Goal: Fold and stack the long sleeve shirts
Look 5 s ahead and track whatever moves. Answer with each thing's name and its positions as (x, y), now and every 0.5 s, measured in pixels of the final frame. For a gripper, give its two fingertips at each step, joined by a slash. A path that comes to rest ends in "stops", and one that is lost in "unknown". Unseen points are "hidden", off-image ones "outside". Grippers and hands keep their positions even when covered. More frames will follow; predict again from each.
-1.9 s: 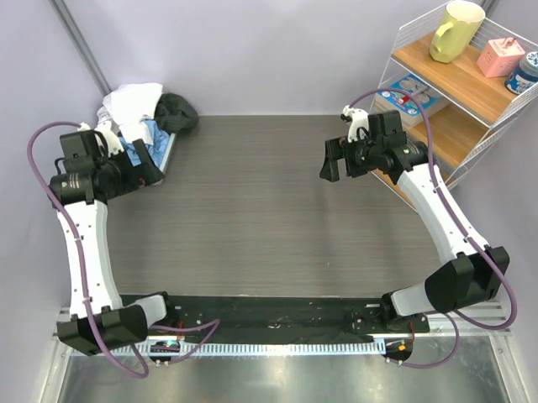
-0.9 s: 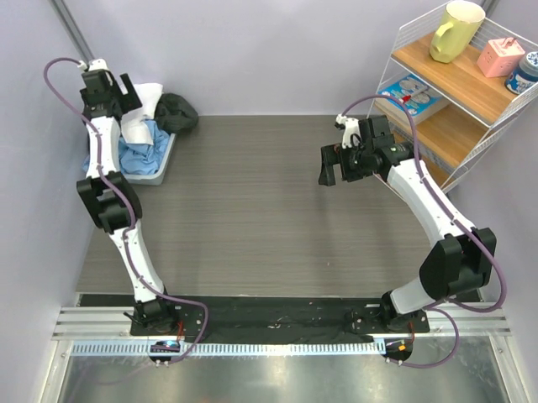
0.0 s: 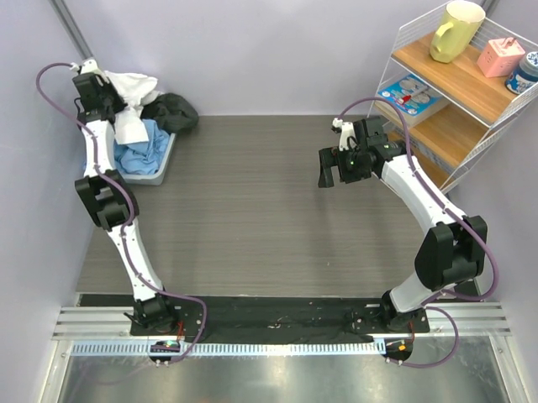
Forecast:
white long sleeve shirt: (126, 101) (126, 72) (132, 57) (162, 61) (209, 76) (239, 94) (248, 190) (249, 202) (249, 200) (255, 208) (249, 217)
robot's left gripper: (122, 98)/(123, 98) (126, 70)/(127, 70) outside (179, 4)/(180, 4) (209, 35)/(210, 35) (215, 21)/(216, 21) (166, 202)/(190, 199) (214, 204)/(231, 222) (205, 215)/(206, 216) (156, 271)/(157, 273) (203, 214)/(208, 239)
robot's right gripper: (320, 185)/(344, 179) (319, 185)/(343, 180) (317, 185)/(342, 179) (317, 184)/(341, 176) (320, 182)/(343, 176) (321, 181)/(344, 176) (324, 196)/(345, 188) (299, 216)/(317, 213) (303, 200)/(303, 200) (325, 158)/(326, 158) (319, 186)/(335, 180)

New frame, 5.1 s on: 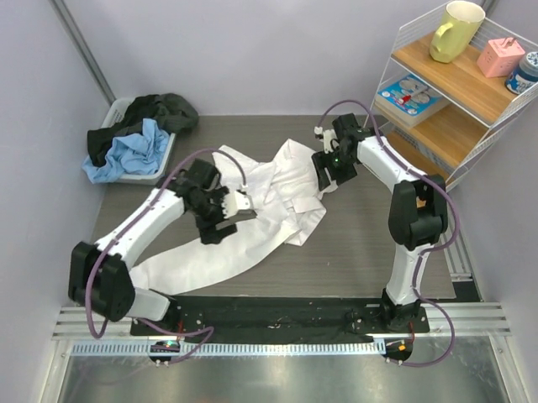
white long sleeve shirt: (248, 218) (248, 218) (252, 213) (254, 212) (263, 203) (268, 193) (269, 190) (267, 187) (265, 179) (272, 177) (301, 181)
robot's left gripper: (214, 217)/(219, 242) (191, 243)/(199, 269) (157, 261)/(169, 284) (161, 268)/(161, 269) (181, 227)/(181, 227) (189, 197)/(189, 197) (187, 159)/(187, 159) (181, 137)/(181, 137) (179, 125)/(179, 125) (226, 145)/(227, 145) (228, 158)/(244, 174)
robot's right gripper: (320, 190)/(336, 184) (323, 212)/(341, 200) (280, 254)/(279, 227) (275, 264)/(268, 239) (249, 251)/(250, 220) (236, 260)/(243, 231) (242, 245)/(248, 216) (238, 240)/(245, 211) (246, 206)/(248, 203) (284, 162)/(284, 162) (325, 144)/(325, 144)

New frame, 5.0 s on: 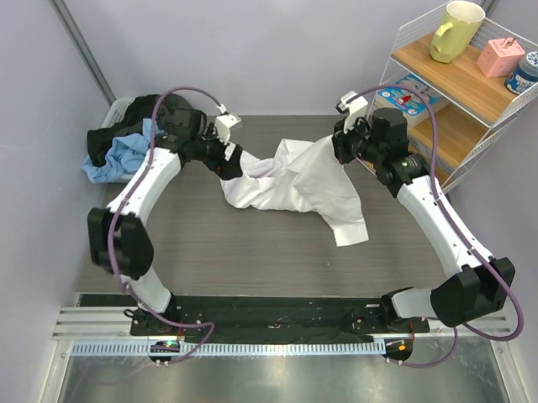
white long sleeve shirt: (301, 181) (303, 181) (301, 191) (300, 202) (298, 204) (298, 204) (298, 204) (297, 203) (287, 191) (281, 154) (325, 164)
robot's left gripper: (228, 158)/(244, 174) (238, 188)/(239, 188) (229, 178)/(242, 187) (206, 228)/(213, 242) (234, 226)/(235, 236) (233, 230)/(234, 242) (233, 238)/(233, 246) (225, 218)/(225, 219) (212, 189)/(212, 190) (171, 110)/(172, 110) (87, 114)/(87, 114)
robot's right gripper: (325, 144)/(325, 144) (336, 150)/(337, 150) (367, 138)/(367, 138) (361, 145)/(361, 145) (360, 146)/(360, 146) (360, 147)/(360, 147) (360, 147)/(360, 147) (359, 148)/(359, 148) (363, 144)/(363, 144) (379, 77)/(379, 77) (506, 55)/(506, 55)

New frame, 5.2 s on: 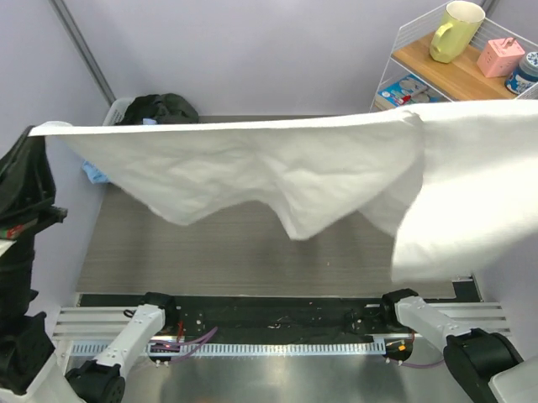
white long sleeve shirt: (345, 175) (295, 217) (278, 230) (276, 232) (275, 231) (275, 229) stops
robot's left gripper: (39, 117)/(39, 118) (162, 122)/(162, 122) (196, 157)/(199, 159) (191, 171)/(208, 184) (191, 220)/(204, 232) (190, 214)/(203, 226) (190, 211)/(203, 222) (214, 143)/(236, 156) (266, 125)/(288, 140) (283, 118)/(287, 120) (282, 123)/(282, 123)
robot's right gripper: outside (375, 55)/(375, 55) (322, 133)/(335, 124) (339, 144)/(362, 129) (349, 205)/(368, 193) (356, 208)/(359, 207) (347, 165)/(347, 165) (313, 129)/(314, 129) (295, 110)/(295, 110) (294, 110)/(294, 110) (304, 127)/(317, 122)

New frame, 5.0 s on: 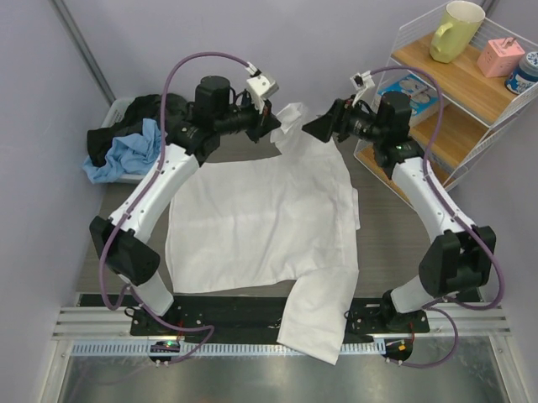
robot's left gripper: (281, 123)/(282, 123) (276, 142)/(276, 142) (271, 140)/(274, 153) (204, 144)/(212, 156) (193, 148)/(198, 158) (185, 156)/(190, 167) (188, 163)/(190, 167) (190, 164)/(190, 164) (187, 154)/(192, 168) (191, 167)/(191, 167) (188, 164)/(188, 164)
robot's right gripper: (304, 127)/(317, 122) (307, 155)/(320, 125) (296, 147)/(296, 147) (312, 109)/(312, 109) (316, 102)/(316, 102) (317, 101)/(317, 101) (318, 98)/(318, 98) (321, 94)/(321, 94) (321, 94)/(321, 94) (321, 93)/(321, 93) (326, 87)/(326, 86)

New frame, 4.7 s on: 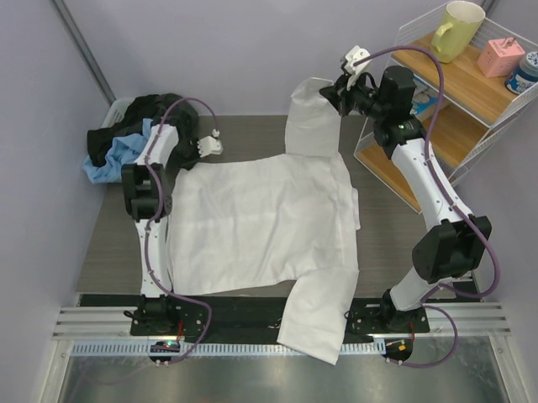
white long sleeve shirt: (273, 222) (274, 223) (276, 231) (276, 242) (274, 246) stops
robot's left gripper: (191, 169)/(191, 169) (185, 163)/(185, 164) (181, 182)/(181, 182) (181, 201)/(181, 201) (180, 202)/(180, 203) (181, 214)/(181, 214) (181, 216)/(181, 216) (179, 214)/(179, 222) (196, 168)/(212, 197) (265, 189)/(277, 220) (296, 201)/(297, 203)
robot's right gripper: (322, 90)/(322, 90) (332, 83)/(332, 83) (345, 106)/(345, 106) (344, 150)/(344, 150) (341, 169)/(341, 169) (333, 191)/(333, 191) (333, 203)/(333, 203) (333, 206)/(334, 206) (315, 202)/(315, 202) (305, 204)/(305, 204) (300, 214)/(301, 212)

